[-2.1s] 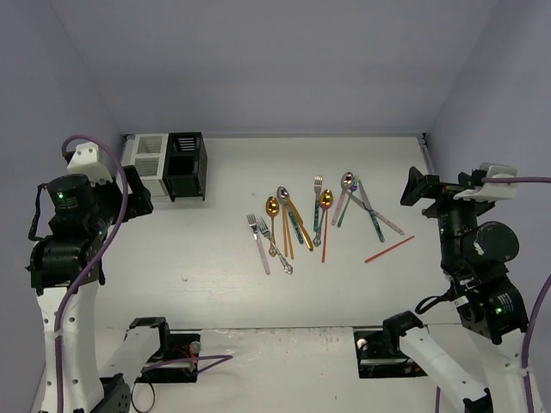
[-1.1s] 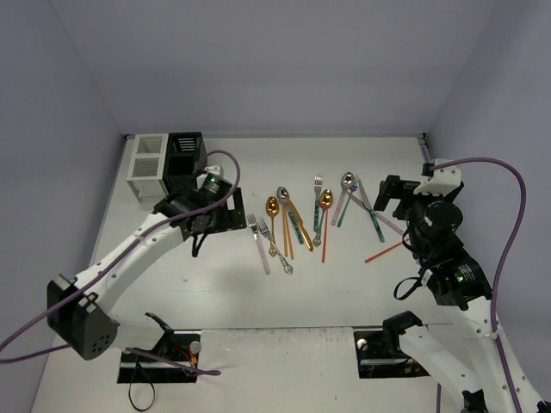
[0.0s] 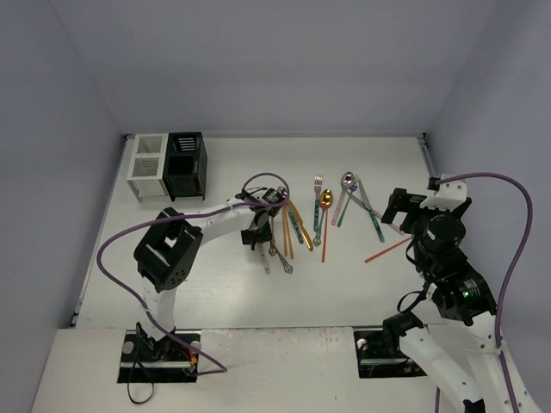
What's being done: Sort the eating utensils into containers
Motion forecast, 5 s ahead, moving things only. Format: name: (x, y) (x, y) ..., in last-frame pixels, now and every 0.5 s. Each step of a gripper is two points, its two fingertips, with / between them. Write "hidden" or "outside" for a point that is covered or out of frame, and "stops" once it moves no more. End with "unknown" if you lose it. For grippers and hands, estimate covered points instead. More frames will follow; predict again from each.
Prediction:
pink-handled fork: (259, 244) (248, 240) hidden hidden hidden hidden hidden hidden (140, 137) stops
robot's left gripper: (251, 243)/(260, 241) (246, 240)/(250, 239) (193, 167)/(198, 165) (137, 120)/(142, 118) (130, 111)/(134, 110) (143, 126)/(146, 125) (148, 142)/(156, 140) (139, 132)/(161, 125) (227, 179)/(248, 180) (249, 218)/(264, 223) (257, 220)/(266, 225)
robot's right gripper: (391, 195)/(433, 200) (395, 197)/(437, 202) (384, 202)/(425, 203) (365, 202)/(404, 199) (355, 203)/(392, 198) (349, 204)/(386, 199) (346, 205)/(382, 200) (348, 207)/(384, 200) (347, 211)/(382, 203) (345, 217)/(379, 207) (345, 218)/(379, 209)

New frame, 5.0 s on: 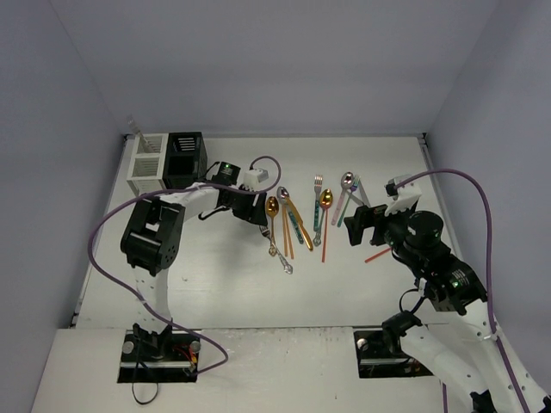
ornate silver fork: (275, 245) (279, 246) (264, 218) (192, 149) (139, 128) (135, 139) stops
green-handled fork: (317, 203) (317, 203) (317, 203) (317, 203) (317, 203) (317, 203) (317, 203) (317, 203) (317, 203) (315, 203) (302, 194)
robot's left gripper: (256, 220)/(266, 224) (264, 224)/(266, 224) (252, 191)/(253, 192) (160, 111)/(163, 112) (110, 106)/(113, 106) (125, 125)/(127, 125) (124, 127)/(142, 129) (126, 120)/(157, 116) (171, 175)/(201, 170) (179, 185)/(210, 183) (189, 179)/(219, 178)
robot's right gripper: (345, 218)/(379, 208) (344, 219)/(379, 209) (344, 218)/(378, 208) (343, 213)/(378, 201) (340, 211)/(375, 199) (337, 210)/(371, 199) (334, 208)/(367, 200) (321, 202)/(347, 201) (311, 202)/(322, 203) (312, 207)/(317, 208) (306, 201)/(309, 201)

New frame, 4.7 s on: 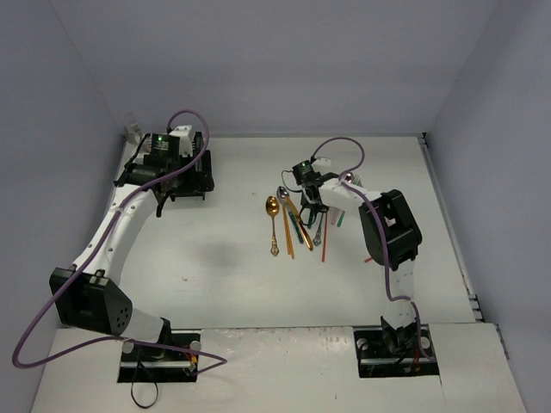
green-handled fork: (313, 201) (293, 188) (275, 182) (272, 187) (254, 178) (188, 145) (135, 119) (134, 124) (137, 125) (140, 130) (143, 134)
robot's left gripper: (182, 186)/(213, 185) (202, 168)/(229, 166) (242, 154)/(266, 155) (258, 158)/(266, 158) (258, 158)/(260, 158) (171, 116)/(173, 116) (116, 96)/(119, 96) (115, 101)/(117, 100) (113, 92)/(116, 92) (127, 115)/(130, 115) (118, 129)/(142, 124)
robot's right gripper: (312, 206)/(315, 207) (297, 188)/(300, 187) (277, 192)/(280, 190) (272, 194)/(275, 192) (263, 197)/(281, 185) (276, 201)/(305, 186) (293, 203)/(325, 190) (298, 205)/(330, 193) (301, 206)/(333, 195) (301, 206)/(333, 196) (313, 197)/(347, 194)

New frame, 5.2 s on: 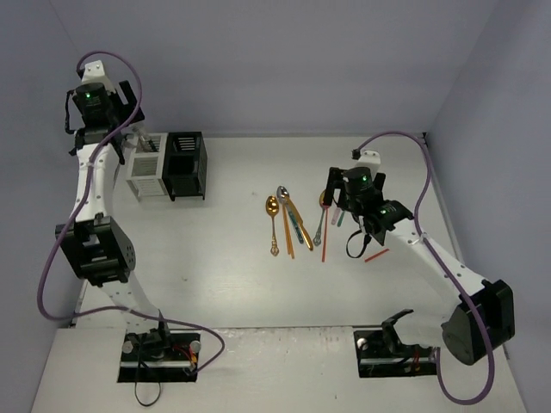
iridescent fork: (349, 200) (349, 200) (349, 200) (349, 200) (348, 199) (345, 184) (322, 178) (298, 185) (271, 175) (204, 136) (154, 118)
robot's left gripper: (109, 117)/(137, 109) (199, 180)/(227, 181) (215, 208)/(243, 210) (216, 209)/(244, 211) (217, 208)/(245, 210) (235, 181)/(261, 185) (259, 158)/(282, 161) (277, 152)/(294, 156) (286, 154)/(287, 154) (212, 119)/(214, 120) (115, 74)/(118, 74)
robot's right gripper: (330, 192)/(360, 196) (346, 198)/(358, 202) (343, 200)/(351, 203) (346, 200)/(353, 202) (349, 199)/(351, 199) (347, 174)/(349, 174) (314, 176)/(316, 175) (292, 184)/(294, 183) (279, 184)/(293, 175) (283, 181)/(311, 167) (303, 180)/(333, 169)

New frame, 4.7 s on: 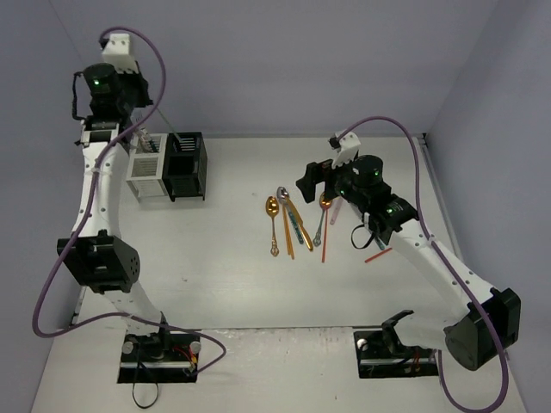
iridescent fork: (161, 114) (147, 123) (139, 131) (139, 138) stops
robot's left gripper: (145, 83)/(148, 83) (118, 85)/(121, 85) (123, 106)/(125, 106) (113, 116)/(137, 113) (174, 133)/(203, 130) (248, 204)/(274, 203) (274, 226)/(288, 226) (280, 225)/(286, 225) (280, 226)/(285, 226) (276, 230)/(281, 230) (280, 224)/(283, 224)
robot's right gripper: (297, 182)/(326, 170) (306, 183)/(335, 173) (307, 187)/(336, 178) (309, 188)/(338, 180) (325, 200)/(356, 196) (335, 207)/(366, 209) (337, 212)/(369, 215) (339, 215)/(370, 218) (339, 218)/(371, 220) stops

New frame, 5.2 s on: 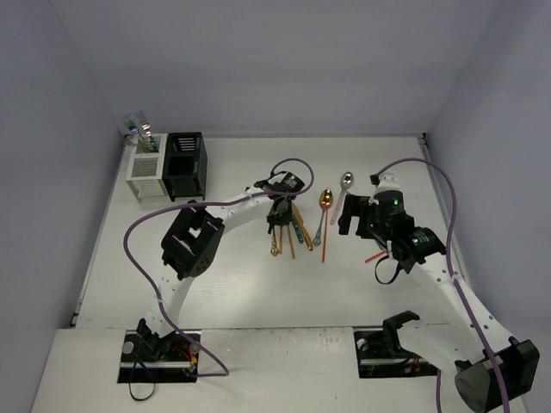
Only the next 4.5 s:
orange chopstick: (282, 226) (265, 183) (188, 120) (185, 124) (183, 127) (181, 132) (179, 137) (177, 142) stops
robot's left gripper: (279, 224)/(281, 224) (263, 176)/(266, 176) (186, 110)/(189, 110) (177, 109)/(179, 109) (181, 126)/(184, 126) (170, 126)/(184, 125) (218, 153)/(247, 151) (271, 225)/(294, 225) (285, 239)/(295, 238) (285, 231)/(292, 231)
robot's right gripper: (340, 221)/(372, 222) (339, 213)/(371, 214) (338, 211)/(370, 213) (340, 211)/(373, 213) (340, 210)/(372, 213) (341, 207)/(374, 211) (344, 208)/(377, 210) (350, 214)/(384, 214) stops

